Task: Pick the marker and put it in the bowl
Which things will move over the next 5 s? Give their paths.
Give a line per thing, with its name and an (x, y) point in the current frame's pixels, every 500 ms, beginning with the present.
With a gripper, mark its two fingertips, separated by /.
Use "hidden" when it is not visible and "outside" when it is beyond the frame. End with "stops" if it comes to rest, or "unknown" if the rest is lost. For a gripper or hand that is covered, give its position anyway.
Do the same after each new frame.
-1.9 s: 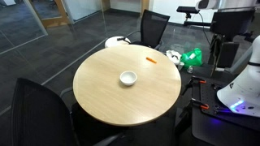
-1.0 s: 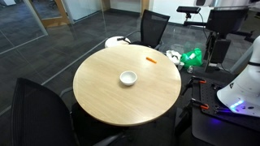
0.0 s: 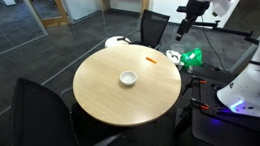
gripper: (184, 33)/(178, 40) (182, 28)/(175, 34) (176, 32)/(169, 38) (173, 38)/(166, 43) (172, 40)/(165, 45) (171, 41)/(165, 46) (166, 44)/(160, 49) (161, 47)/(155, 52) (158, 52)/(152, 56) (156, 53)/(150, 58) (155, 54)/(149, 59)

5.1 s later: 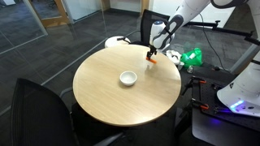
orange marker: (151, 60) (151, 60) (151, 60) (151, 60) (150, 60) (149, 56) (146, 54) (139, 57) (134, 58) (131, 63) (128, 68)
gripper: (155, 55)/(149, 59) (154, 56)/(149, 60) (153, 57)/(149, 61) (151, 59)/(150, 60) (150, 58)/(149, 59) (149, 54)/(147, 55) (145, 53)/(144, 54) (138, 56)/(136, 57) (133, 57)/(131, 58) (129, 62)/(128, 63) (127, 67)/(126, 69)

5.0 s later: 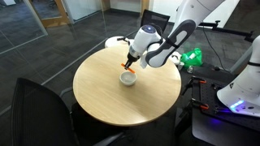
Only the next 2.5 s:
orange marker: (128, 68) (126, 71) (124, 74) (125, 76) (126, 77) (127, 77)
gripper: (127, 67)/(126, 69) (124, 69)/(123, 71) (123, 73)/(122, 75) (122, 67)/(118, 73) (125, 62)/(119, 69) (131, 56)/(124, 63)

